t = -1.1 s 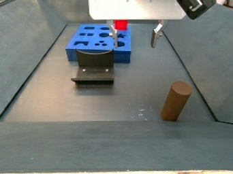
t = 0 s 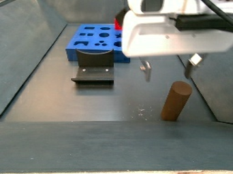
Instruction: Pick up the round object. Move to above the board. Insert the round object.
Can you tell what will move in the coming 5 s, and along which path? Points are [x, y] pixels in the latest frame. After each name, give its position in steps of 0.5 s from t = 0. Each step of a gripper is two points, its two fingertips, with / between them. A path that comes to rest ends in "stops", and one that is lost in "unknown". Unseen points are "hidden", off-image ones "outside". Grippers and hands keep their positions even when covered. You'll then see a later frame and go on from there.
brown cylinder: [176, 102] [176, 102] [176, 102] [178, 101] [178, 100] [177, 99] [181, 90] [187, 77] [187, 58] [162, 19] [147, 2]
gripper: [152, 81]/[187, 79] [159, 97]/[196, 94] [161, 102]/[198, 99] [171, 102]/[188, 100] [171, 100]/[187, 99] [172, 99]/[188, 97] [170, 95]/[187, 93] [174, 82]/[194, 79] [173, 53]/[195, 50] [152, 15]/[170, 15] outside

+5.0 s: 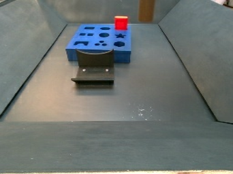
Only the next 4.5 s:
brown cylinder: [147, 2] hidden hidden hidden hidden hidden hidden [101, 16] [101, 21] [103, 21]
gripper: outside outside outside outside outside outside [98, 6]/[109, 6] [94, 16]/[103, 16] [95, 18]/[105, 18] [98, 20]/[108, 20]

